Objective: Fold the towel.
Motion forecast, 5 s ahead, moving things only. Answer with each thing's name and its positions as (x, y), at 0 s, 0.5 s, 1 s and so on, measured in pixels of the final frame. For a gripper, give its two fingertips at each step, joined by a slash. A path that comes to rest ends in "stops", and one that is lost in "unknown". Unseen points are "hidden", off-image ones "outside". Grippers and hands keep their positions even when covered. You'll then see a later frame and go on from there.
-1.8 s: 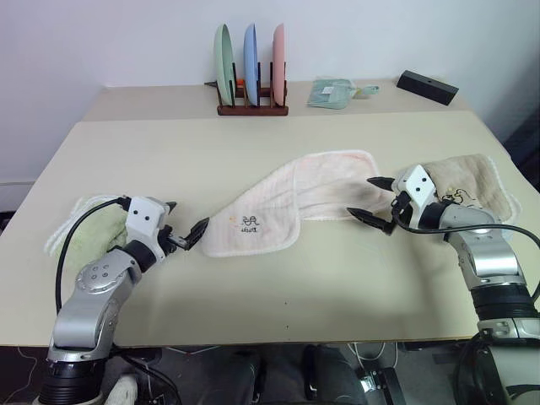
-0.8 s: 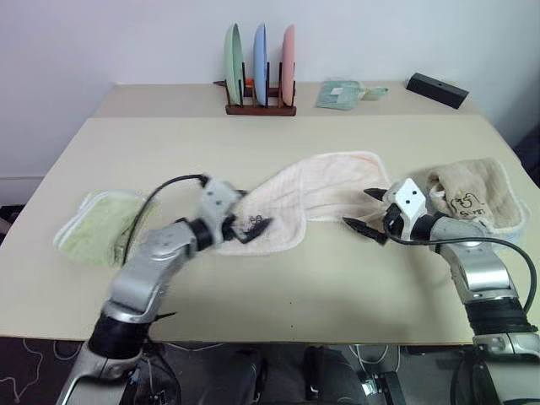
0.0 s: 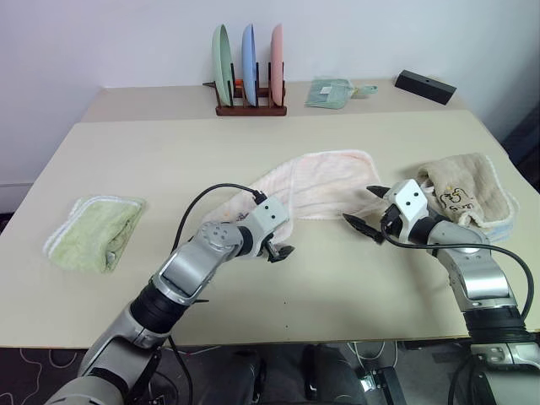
pink towel: (297, 202) (295, 199) (283, 205) (277, 208) (274, 208) (271, 208) (253, 166) (260, 161) (264, 205) (261, 223) (259, 220)
left gripper: (282, 219)/(295, 247) (267, 226)/(270, 229) (209, 245)/(214, 250) (184, 251)/(189, 256) (183, 250)/(188, 254) (184, 255)/(189, 259) (130, 119)/(136, 122) (138, 172)/(142, 176) (148, 217)/(152, 222) (154, 229)/(159, 232) (145, 208)/(164, 215)
right gripper: (365, 187)/(342, 213) (364, 186)/(341, 213) (364, 171)/(340, 200) (365, 166)/(348, 199) (344, 153)/(342, 190) (333, 170)/(337, 175) (360, 112)/(361, 117) (367, 152)/(368, 156) (379, 191)/(379, 196) (360, 187)/(361, 192) (366, 158)/(360, 176)

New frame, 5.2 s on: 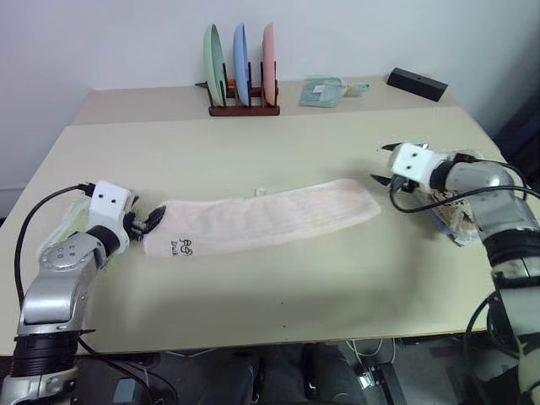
pink towel: (260, 220) (260, 220) (279, 217) (310, 212) (293, 218) (277, 221) (277, 221) (277, 221) (277, 221) (278, 222) (259, 219)
left gripper: (138, 197)/(166, 206) (233, 218)/(250, 241) (259, 224)/(274, 250) (250, 219)/(267, 243) (240, 211)/(259, 230) (235, 214)/(255, 233) (228, 230)/(249, 248) (222, 246)/(243, 262) (219, 234)/(233, 245) (219, 218)/(223, 223) (187, 205)/(190, 209)
right gripper: (381, 148)/(370, 175) (354, 217)/(354, 225) (366, 208)/(369, 212) (402, 186)/(404, 191) (332, 206)/(334, 209) (301, 229)/(302, 232) (313, 203)/(314, 206) (302, 209)/(303, 213) (301, 197)/(295, 214) (300, 181)/(287, 215) (306, 190)/(293, 224)

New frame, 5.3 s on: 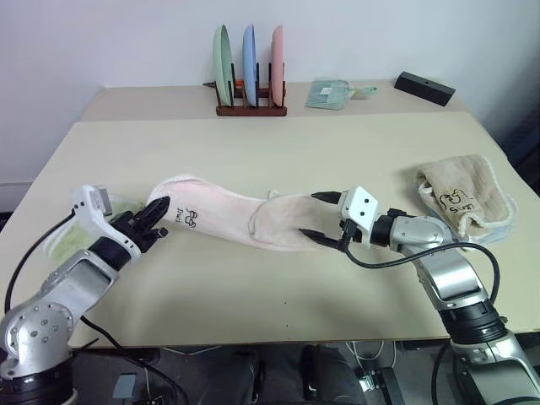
pink towel: (247, 217) (275, 219) (282, 221) (283, 221) (283, 221) (283, 222) (283, 222) (283, 222) (290, 222) (265, 219) (119, 206)
left gripper: (167, 197)/(170, 201) (276, 211)/(279, 214) (310, 232)/(313, 236) (298, 221)/(314, 238) (259, 199)/(266, 205) (262, 210)/(265, 213) (251, 212)/(253, 216) (235, 210)/(235, 215) (259, 219)/(259, 224) (248, 220)/(248, 225) (111, 209)/(113, 213)
right gripper: (310, 195)/(297, 229) (324, 192)/(309, 223) (341, 188)/(323, 216) (346, 183)/(326, 210) (315, 183)/(311, 192) (294, 211)/(294, 215) (300, 205)/(294, 222) (311, 189)/(299, 223) (317, 193)/(304, 231) (323, 194)/(310, 233) (324, 185)/(310, 223)

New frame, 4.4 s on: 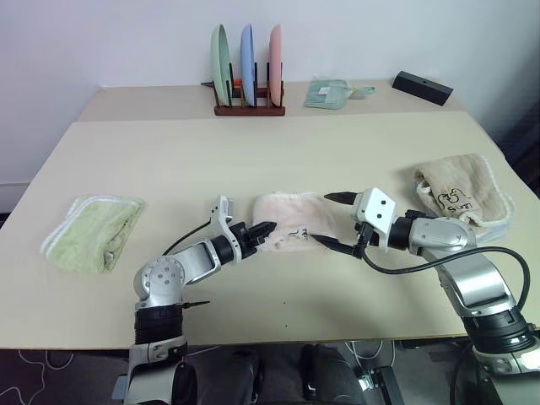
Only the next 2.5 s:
pink towel: (294, 221) (148, 208) (64, 212) (70, 229) stops
left gripper: (276, 223)/(275, 227) (139, 211)/(140, 215) (73, 212)/(76, 217) (133, 224)/(148, 231) (196, 211)/(227, 223) (210, 191)/(240, 209)
right gripper: (323, 196)/(310, 235) (324, 187)/(310, 225) (324, 181)/(309, 218) (325, 181)/(310, 218) (342, 186)/(324, 219) (361, 192)/(339, 219)

